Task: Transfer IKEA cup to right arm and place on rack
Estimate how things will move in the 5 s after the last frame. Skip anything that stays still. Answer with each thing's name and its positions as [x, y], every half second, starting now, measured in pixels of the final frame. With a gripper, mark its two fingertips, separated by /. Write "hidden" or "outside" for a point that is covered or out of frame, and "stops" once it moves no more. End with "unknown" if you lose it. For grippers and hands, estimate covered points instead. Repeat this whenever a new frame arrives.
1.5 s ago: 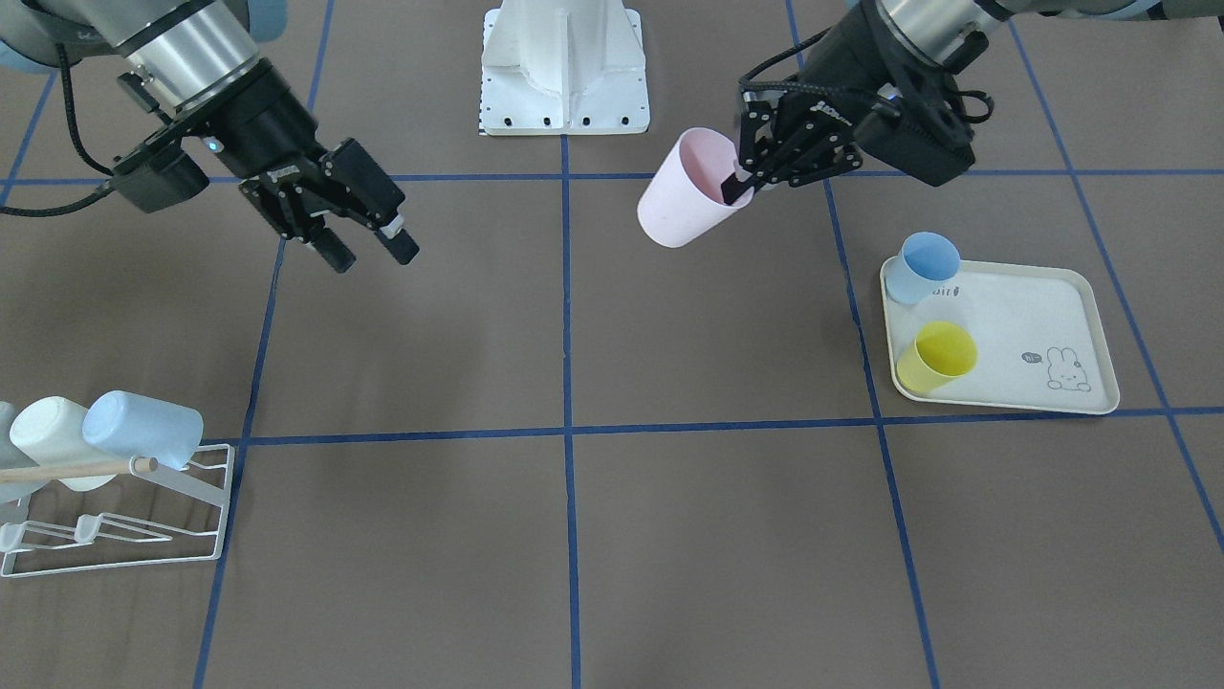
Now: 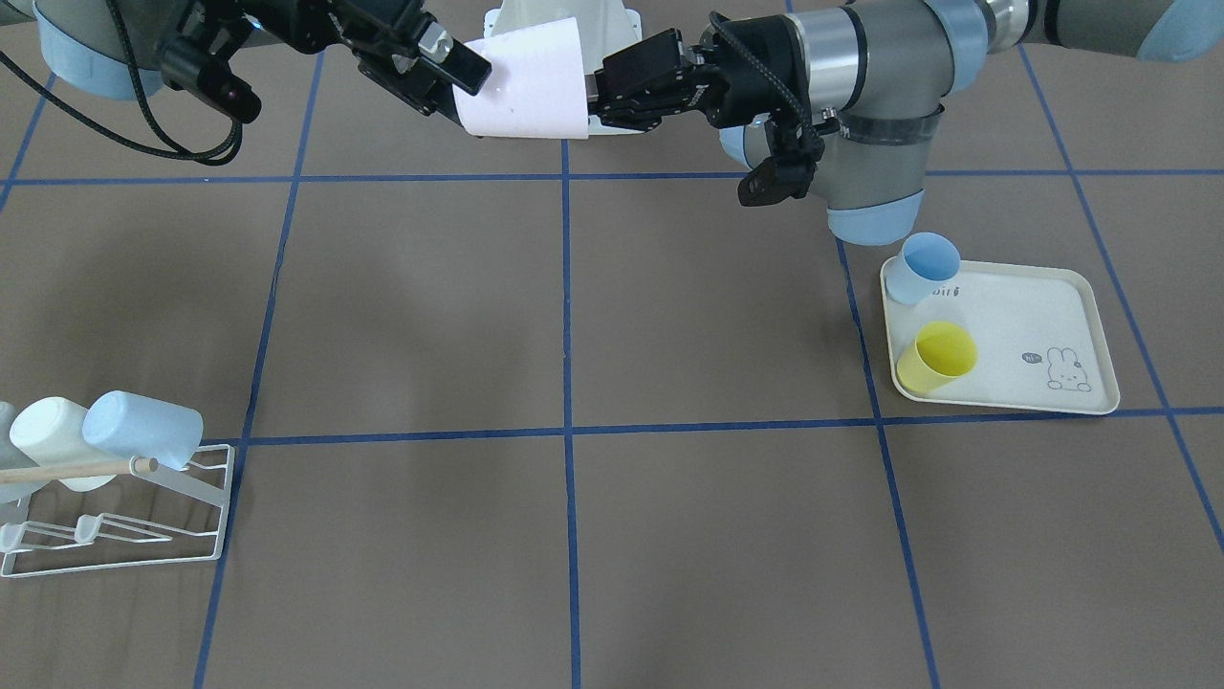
pink cup: [524, 80] [507, 92] [491, 103] [398, 176] [224, 316] [84, 432] [52, 478] [42, 511] [50, 523] [59, 519] [71, 519]
robot's left gripper: [544, 103]/[544, 102] [534, 103]/[534, 102] [515, 112]/[513, 96] [552, 149]/[551, 114] [583, 185]/[584, 151] [597, 215]/[597, 184] [597, 225]/[596, 196] stops
robot's right gripper: [486, 83]/[489, 126] [497, 83]/[499, 121] [504, 92]/[507, 118] [379, 175]/[392, 195] [165, 332]/[172, 336] [66, 451]/[19, 443] [32, 508]/outside [41, 535]/outside [57, 546]/outside [76, 540]/[5, 531] [104, 534]/[34, 526]

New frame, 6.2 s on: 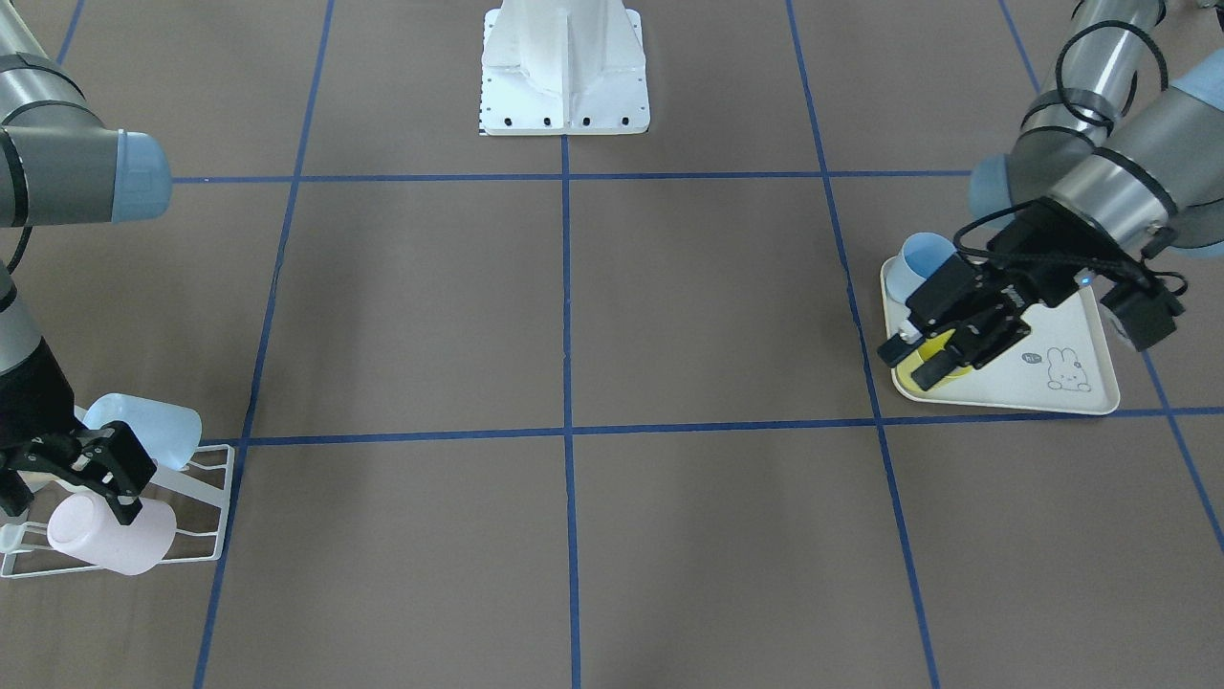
light blue cup: [922, 268] [922, 268] [922, 268] [922, 268] [922, 268] [922, 264] [922, 259] [894, 252] [798, 236] [702, 221] [645, 205]
robot's left gripper: [912, 383]/[881, 360] [1039, 354]/[999, 339] [1008, 291]/[964, 282] [989, 259]/[944, 252] [974, 259]/[931, 252] [961, 268]/[923, 263] [937, 268]/[936, 268] [950, 255]/[948, 254] [922, 221]/[920, 221] [761, 226]/[759, 226] [641, 235]/[641, 234]
robot's right gripper: [129, 516]/[28, 509] [130, 492]/[28, 487] [133, 459]/[34, 457] [133, 432]/[33, 429] [132, 430]/[33, 427] [132, 429]/[33, 426] [132, 426]/[32, 424] [132, 423]/[32, 421] [165, 417]/[69, 415] [296, 358]/[216, 356] [377, 253]/[311, 262]

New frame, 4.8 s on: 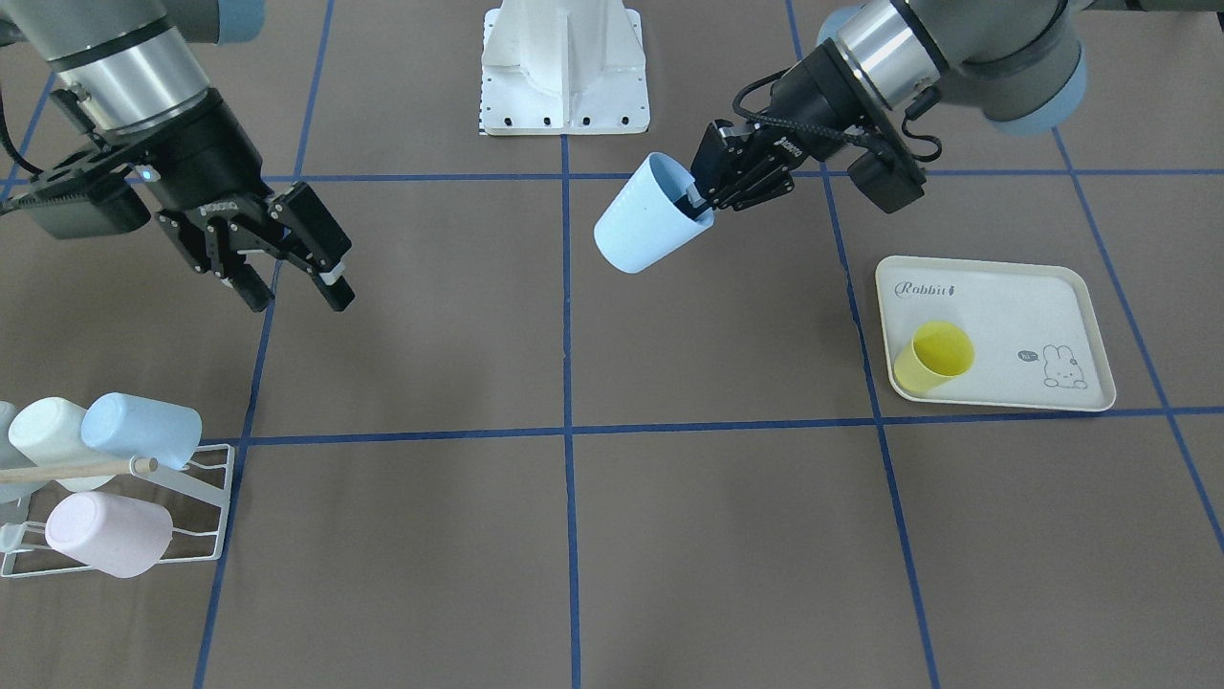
light blue cup: [652, 212] [637, 196] [622, 181] [603, 160] [581, 136] [551, 120] [521, 108] [505, 102] [498, 99] [491, 96] [477, 96]
robot's left gripper: [680, 225]/[679, 224] [615, 234]/[615, 233] [610, 200]/[611, 199] [591, 169]/[592, 169] [566, 144]/[567, 144] [536, 126]/[538, 125] [513, 112]/[515, 112] [490, 106]/[491, 106] [487, 105]/[488, 105] [485, 103]/[486, 103] [472, 100]/[472, 100]
robot's right gripper: [342, 308]/[267, 310] [403, 202]/[349, 221] [424, 133]/[389, 170] [443, 90]/[419, 138] [458, 70]/[444, 126] [471, 67]/[457, 123] [481, 70]/[466, 124] [482, 81]/[468, 134] [482, 91]/[468, 141] [484, 91]/[469, 141] [492, 100]/[481, 137]

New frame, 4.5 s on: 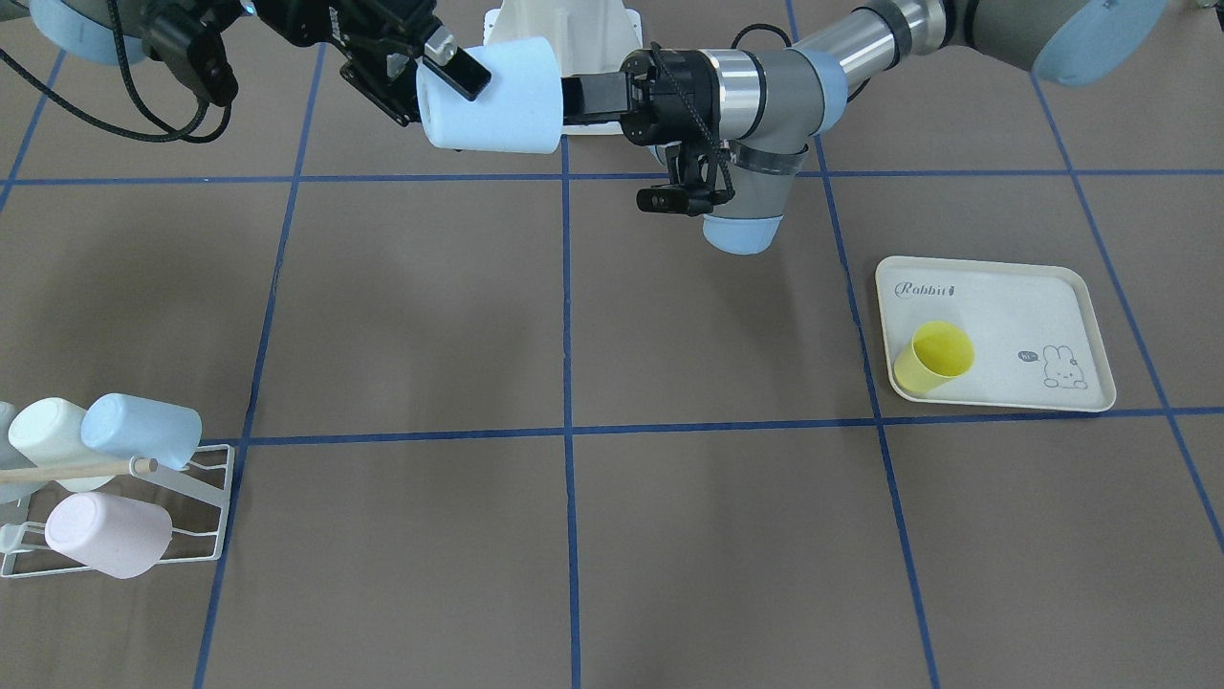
light blue cup: [492, 96] [478, 96] [464, 96] [405, 129] [291, 219] [195, 314] hidden hidden hidden hidden [4, 528]
robot's left gripper: [485, 103]/[486, 103] [473, 100]/[474, 100] [467, 105]/[482, 98] [482, 114]/[516, 98] [488, 123]/[519, 104] [486, 151]/[511, 127] [489, 192]/[502, 160] [491, 213]/[500, 182] stops
robot's right gripper: [484, 92]/[469, 141] [492, 101]/[481, 137] [493, 92]/[482, 130] [427, 119]/[423, 157] [274, 248]/[269, 273] [37, 463]/[4, 463] outside outside outside [2, 555]/outside [10, 556]/outside

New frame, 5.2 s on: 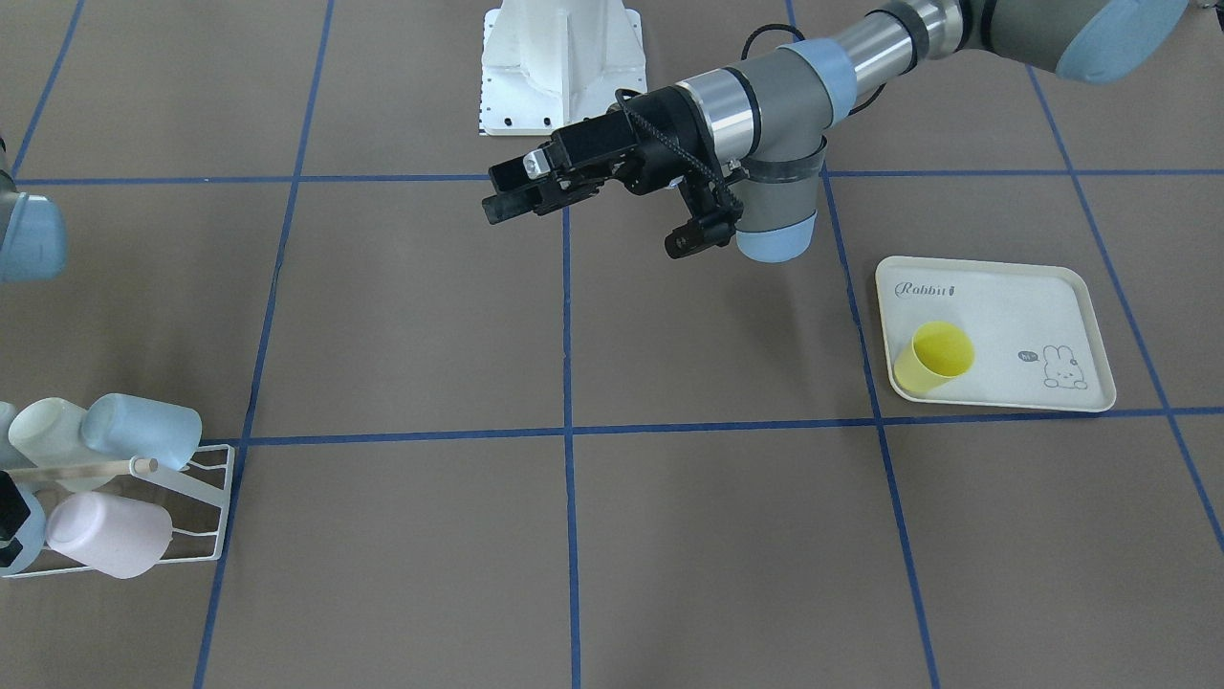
light blue cup: [4, 528] [7, 530] [11, 531] [17, 535] [34, 551] [42, 559] stops
robot's left gripper: [486, 213]/[493, 183] [484, 211]/[491, 181] [483, 211]/[490, 181] [484, 212]/[491, 182] [485, 213]/[492, 183] [497, 233]/[490, 193] [629, 303]/[588, 260] [877, 386]/[812, 357] [1027, 410]/[946, 389] [1038, 391]/[960, 370] [1033, 371]/[961, 353]
robot's right gripper: [10, 557]/outside [7, 561]/outside [19, 560]/outside [32, 555]/outside [49, 551]/outside [58, 547]/outside [53, 516]/outside [57, 444]/outside [64, 397]/outside [68, 380]/outside [66, 372]/outside

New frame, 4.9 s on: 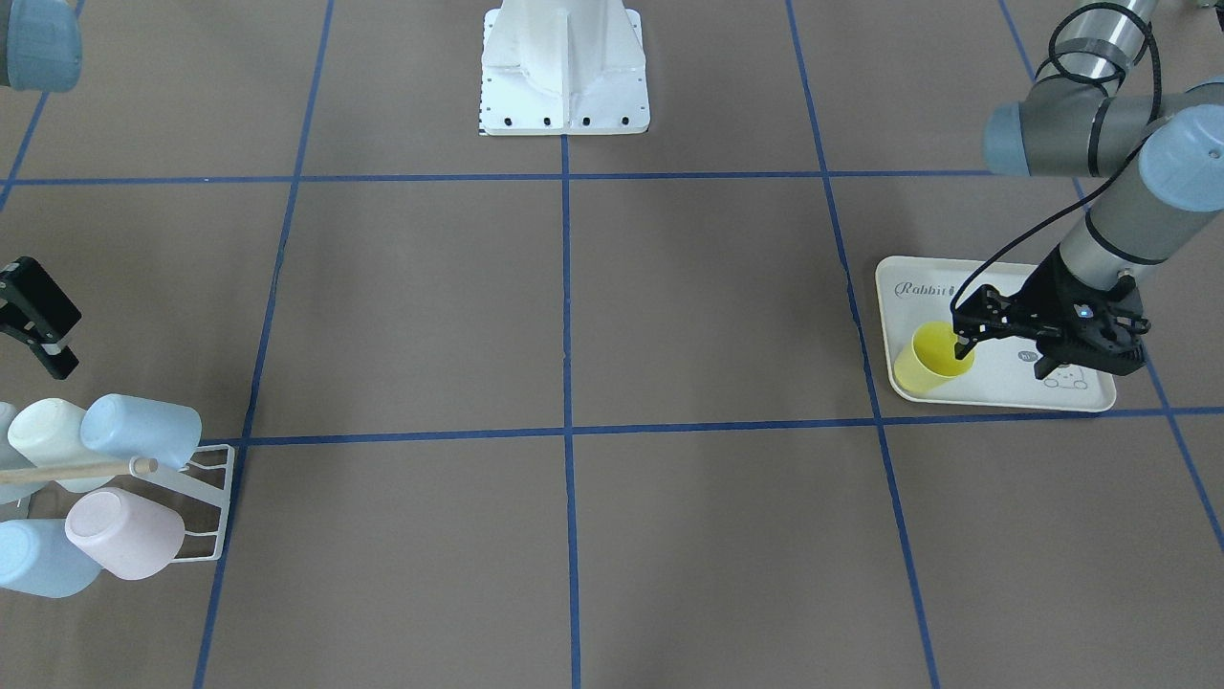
yellow cup: [935, 358] [935, 358] [935, 358] [936, 356] [937, 351] [936, 329] [895, 298] [794, 277] [704, 238] [616, 192] [572, 168]
robot's left gripper: [1033, 374]/[960, 355] [1028, 367]/[958, 350] [1009, 363]/[941, 345] [985, 361]/[940, 349] [964, 356]/[962, 355] [975, 333]/[973, 333] [946, 307]/[943, 307] [788, 274]/[786, 274] [661, 264]/[660, 263] [586, 208]/[586, 207] [589, 166]/[589, 165]
robot's right gripper: [66, 372]/outside [64, 373]/outside [66, 375]/outside [70, 376]/outside [73, 377]/outside [76, 377]/outside [110, 374]/[11, 373] [240, 354]/[155, 351] [326, 303]/[265, 308] [384, 210]/[355, 230] [429, 143]/[411, 177]

